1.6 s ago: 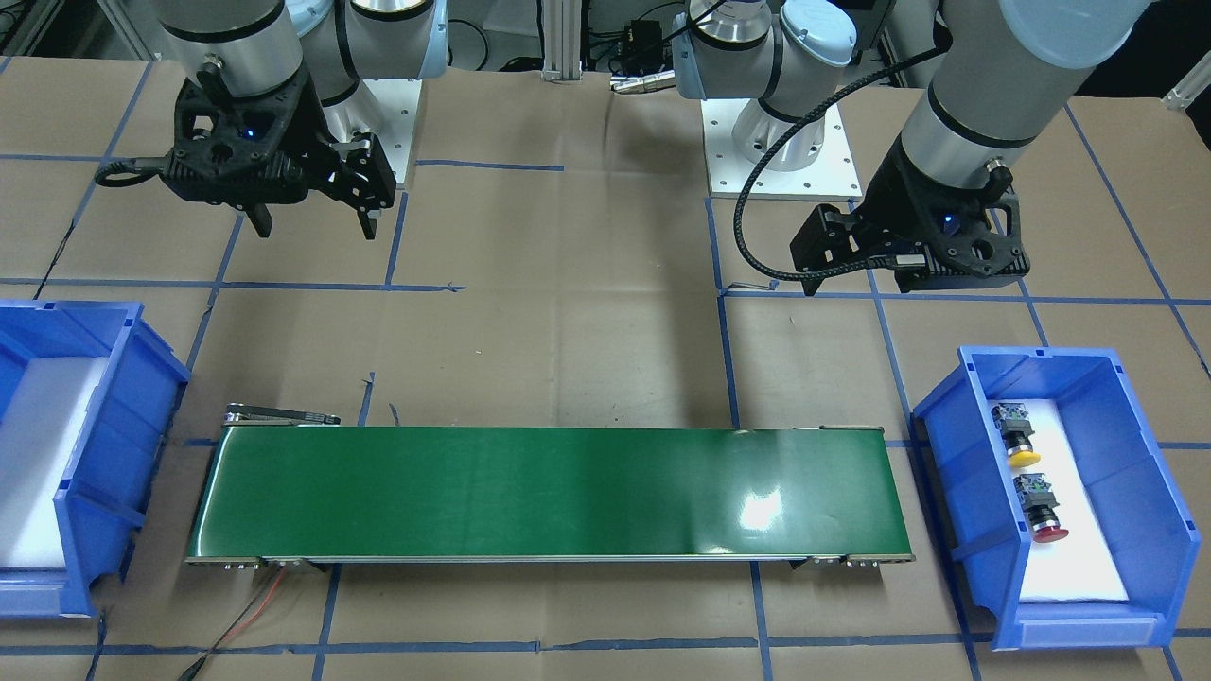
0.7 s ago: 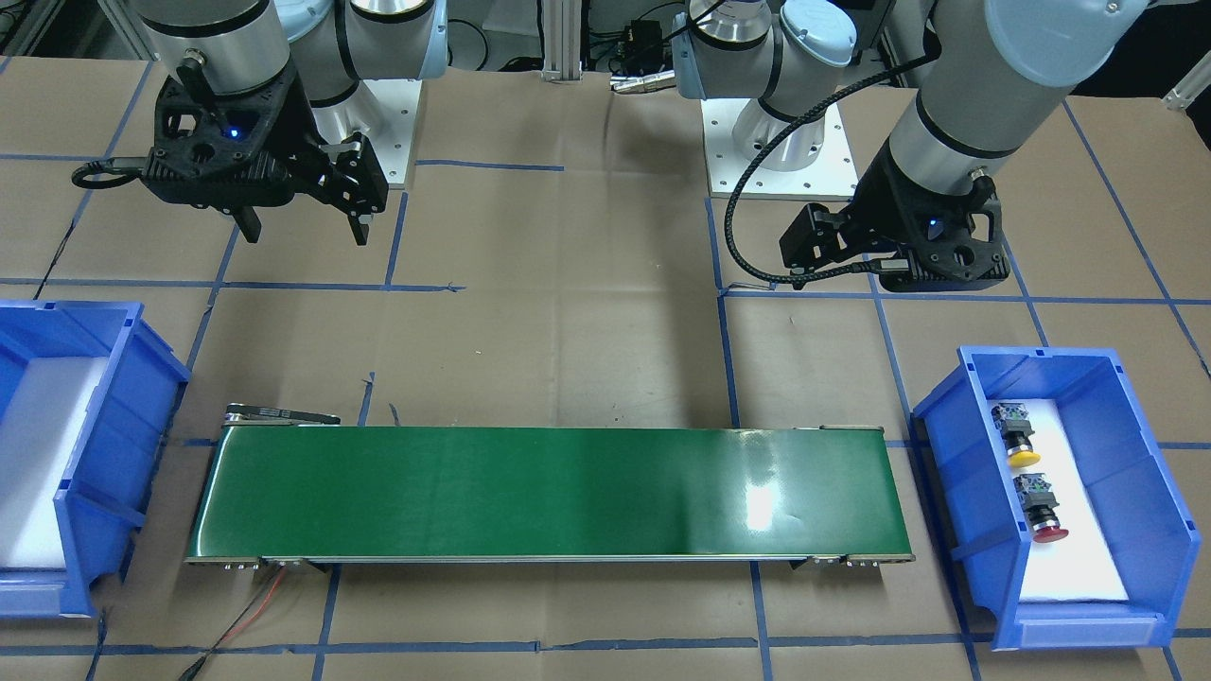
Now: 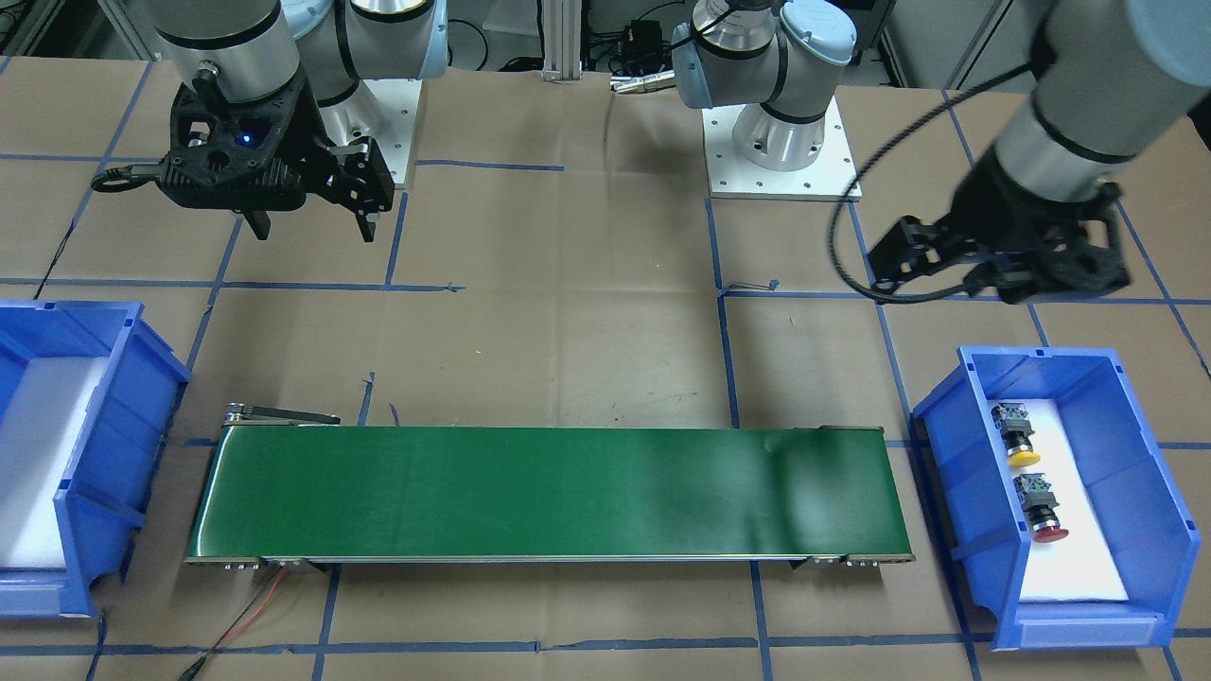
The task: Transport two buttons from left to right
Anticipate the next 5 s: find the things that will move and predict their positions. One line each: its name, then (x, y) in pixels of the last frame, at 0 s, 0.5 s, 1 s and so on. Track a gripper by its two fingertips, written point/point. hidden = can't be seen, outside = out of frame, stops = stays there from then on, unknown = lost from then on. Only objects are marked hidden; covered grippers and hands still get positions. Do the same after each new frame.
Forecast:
yellow-capped push button: (1016, 433) (1016, 433) (1016, 433) (1016, 433) (1016, 433) (1016, 433) (1023, 431) (1032, 429) (1067, 415) (1133, 386) (1058, 408)
robot's left gripper: (961, 289)/(878, 296) (1074, 309)/(996, 312) (1145, 348)/(1070, 347) (1141, 386)/(1069, 385) (1090, 412)/(1023, 412) (1050, 425)/(987, 425) (1037, 429)/(979, 428) (1030, 434)/(997, 434) (1077, 416)/(1048, 416) (1146, 384)/(1114, 383) (1072, 403)/(1039, 406)

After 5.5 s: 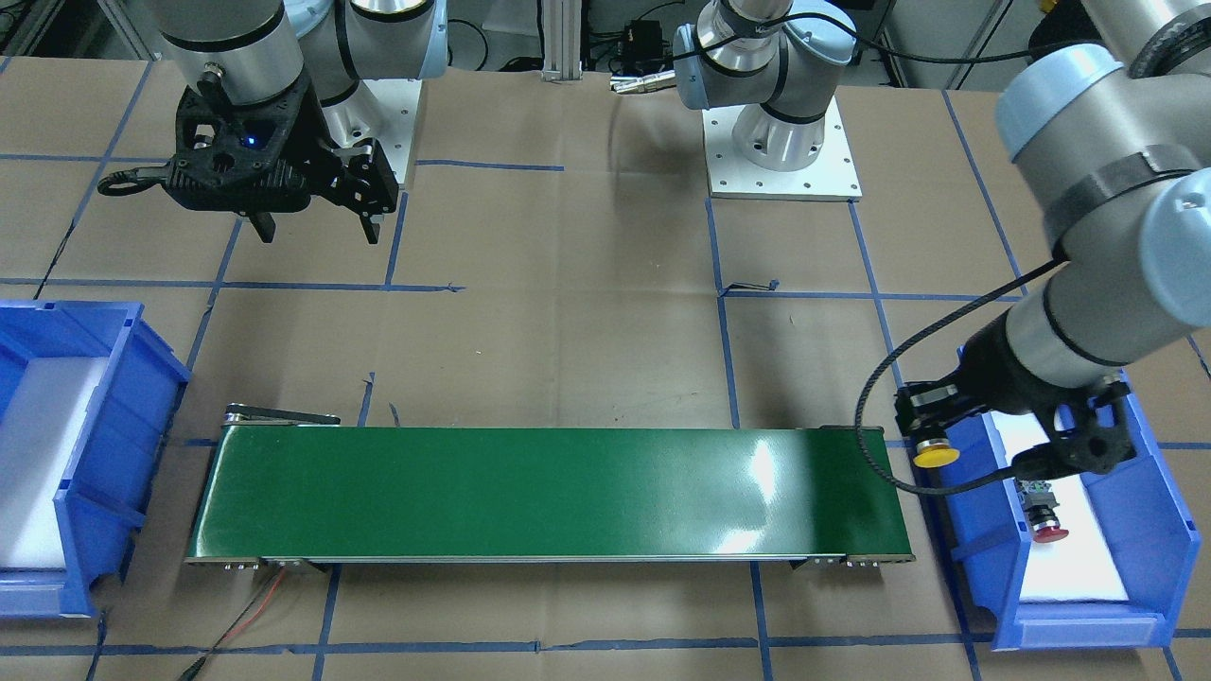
yellow-capped push button: (929, 429) (855, 464) (793, 489) (770, 486) (753, 486) (727, 486) (706, 486) (686, 486) (671, 486) (654, 486) (633, 486)
robot's left gripper: (915, 421)/(882, 430) (821, 473)/(790, 483) (802, 475)/(772, 484) (836, 466)/(769, 487) (882, 421)/(802, 441) (945, 395)/(858, 411) (1046, 404)/(961, 415) (1152, 413)/(1075, 420) (1161, 429)/(1087, 435) (1131, 458)/(1061, 464) (1094, 482)/(1028, 488)

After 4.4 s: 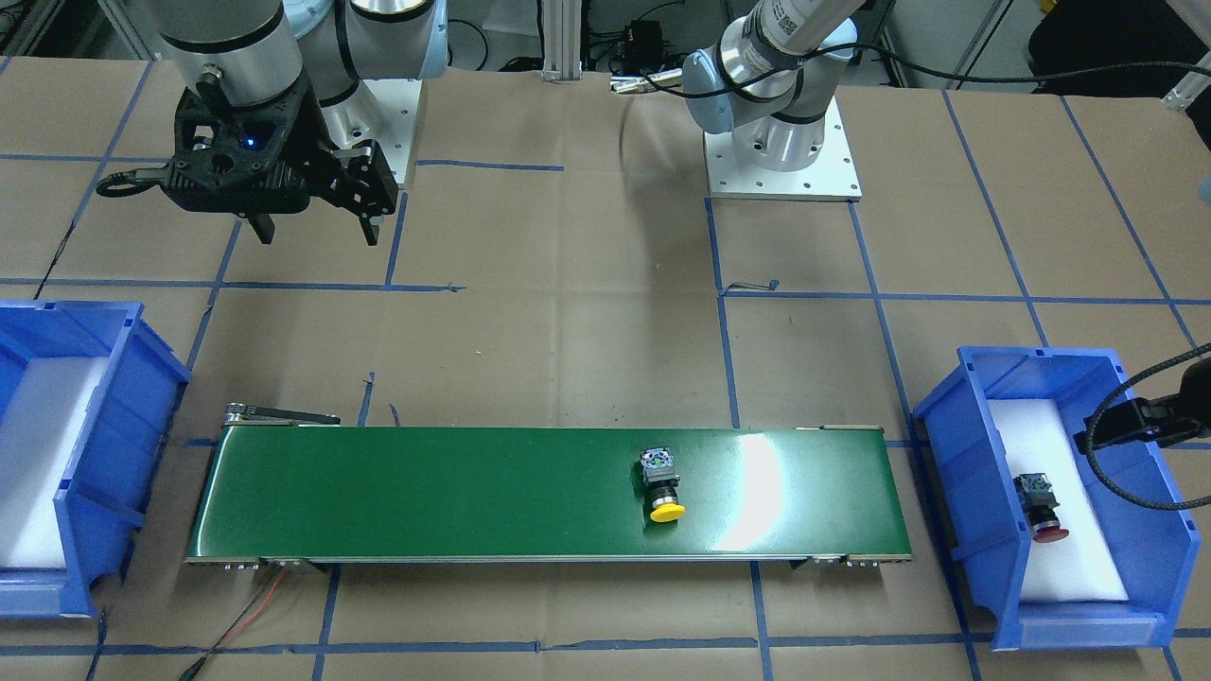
yellow-capped push button: (660, 486) (639, 486) (619, 486) (598, 486) (580, 486) (561, 486) (541, 486) (523, 486) (505, 486) (486, 486) (467, 486)
red-capped push button: (1039, 507) (1039, 507) (1039, 507) (1040, 507) (1053, 510) (1084, 472) (1126, 412) (1050, 415) (963, 423) (892, 435) (860, 452)
robot's left gripper: (1144, 448)/(1073, 454) (1103, 476)/(1036, 483) (1079, 491)/(1015, 497) (1068, 495)/(1011, 500) (1053, 500)/(1025, 503) (1096, 475)/(1066, 477) (1133, 401)/(1099, 403) (1078, 395)/(1043, 398) (957, 405)/(921, 410) (887, 410)/(853, 417) (843, 440)/(811, 447)
robot's right gripper: (371, 239)/(275, 237) (371, 239)/(275, 237) (370, 240)/(274, 238) (368, 240)/(272, 238) (369, 240)/(273, 237) (370, 240)/(274, 237) (371, 242)/(276, 239) (379, 284)/(286, 283) (385, 356)/(294, 355) (391, 405)/(303, 404) (394, 413)/(307, 412)

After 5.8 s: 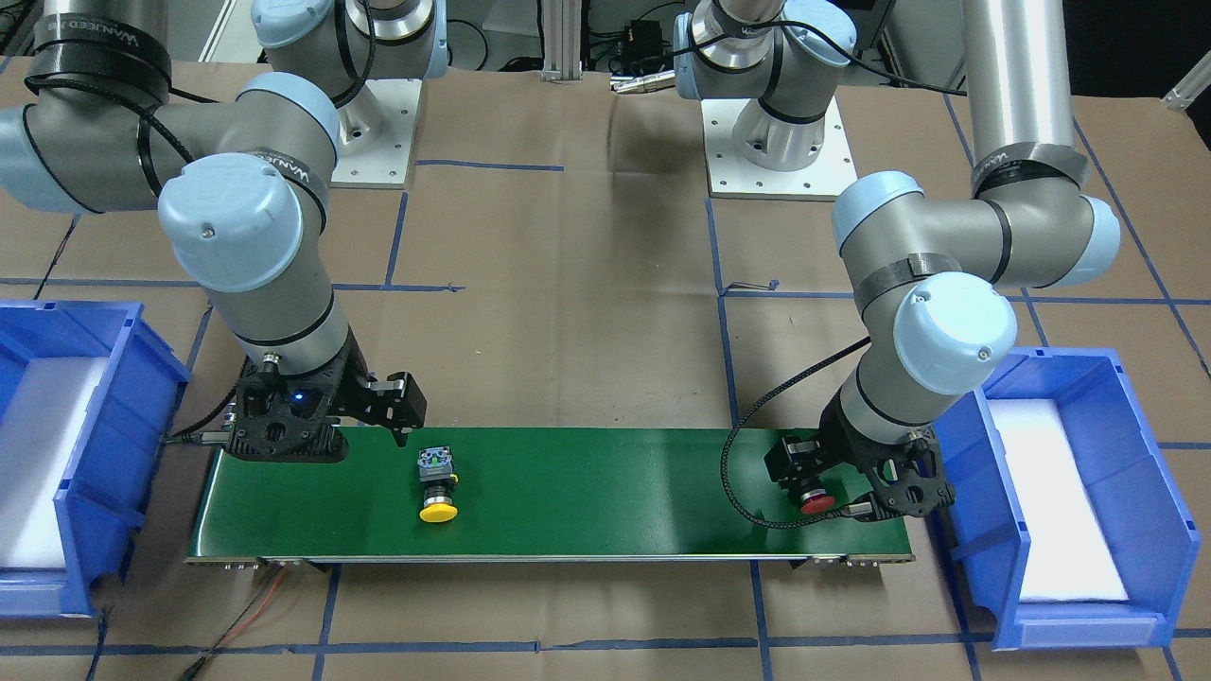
yellow-capped push button: (437, 486) (418, 486) (400, 486) (366, 484) (326, 481) hidden hidden hidden hidden hidden (62, 411)
red-capped push button: (810, 481) (790, 480) (771, 479) (750, 479) (728, 479) (708, 479) (688, 479) (667, 479) (648, 479) (628, 479) (609, 479)
robot's left gripper: (852, 464)/(789, 477) (875, 431)/(799, 445) (893, 342)/(809, 345) (904, 276)/(815, 276) (907, 270)/(818, 271) (910, 270)/(822, 277) stops
robot's right gripper: (399, 437)/(313, 435) (403, 467)/(320, 464) (410, 474)/(329, 472) (413, 482)/(339, 479) (370, 486)/(333, 484) (233, 437)/(191, 433) (15, 390)/outside outside (41, 428)/(2, 429) (83, 420)/(49, 421) (88, 414)/(54, 415)

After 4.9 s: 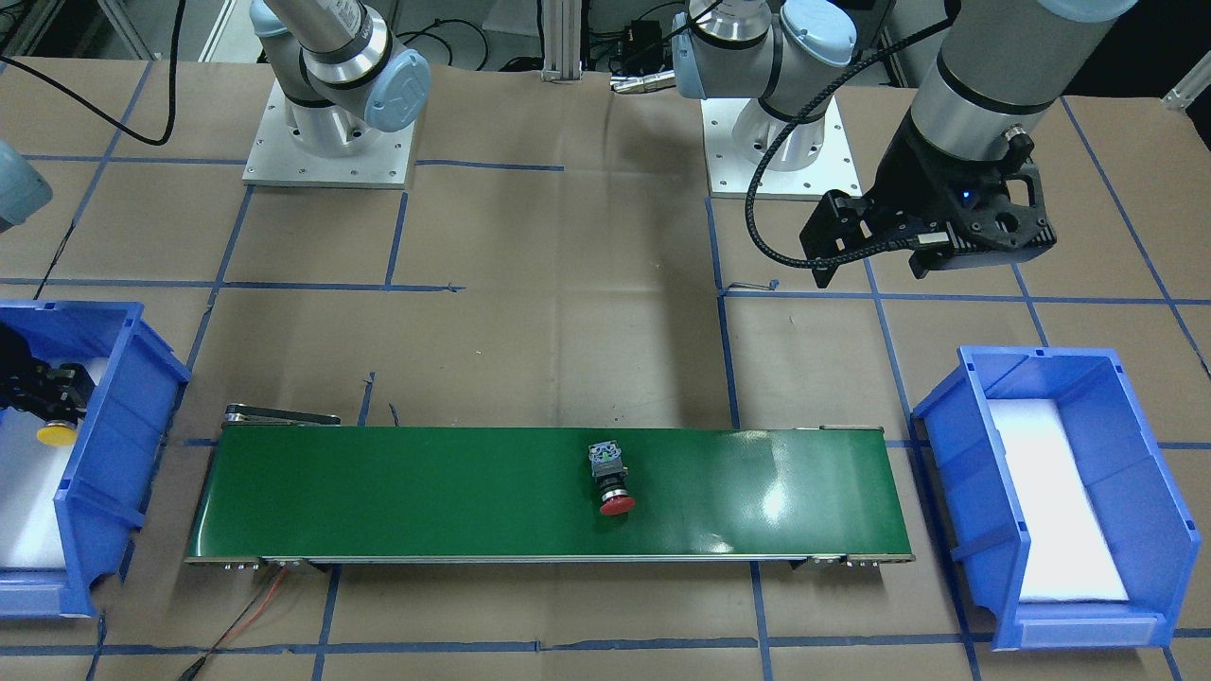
red-capped push button: (611, 479) (592, 479) (574, 479) (553, 479) (532, 479) (511, 479) (491, 479) (471, 479) (449, 479) (428, 479) (408, 479)
robot's right gripper: (89, 415)/(55, 416) (92, 412)/(44, 412) (65, 406)/outside (13, 388)/outside (52, 345)/outside (153, 324)/(52, 315) (215, 324)/(109, 318) (217, 330)/(110, 324) (238, 344)/(136, 342) (301, 366)/(205, 367) (345, 418)/(255, 422)

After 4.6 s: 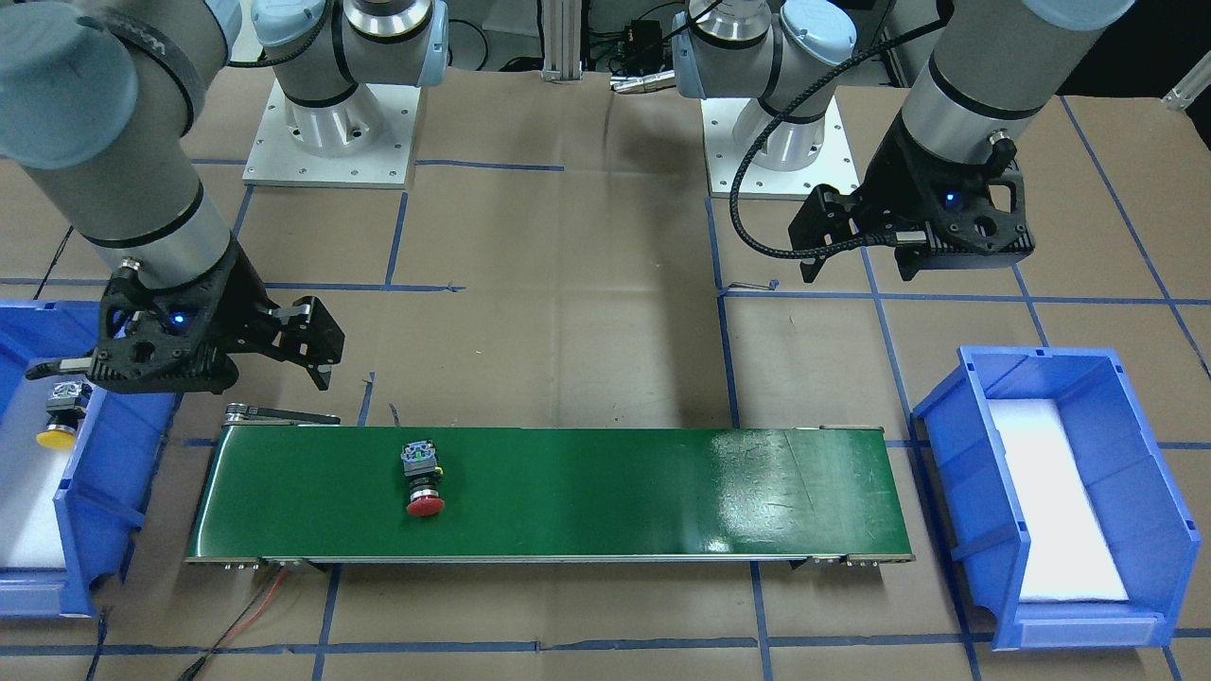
red-capped push button: (422, 479) (402, 479) (386, 479) (363, 480) (322, 468) (279, 453) (235, 438) hidden hidden hidden hidden
robot's right gripper: (320, 379)/(224, 382) (351, 435)/(263, 439) (365, 471)/(284, 472) (371, 481)/(293, 480) (373, 485)/(300, 485) (350, 473)/(311, 473) (283, 440)/(244, 439) (73, 438)/(25, 439) outside (1, 508)/outside (45, 505)/(7, 508)

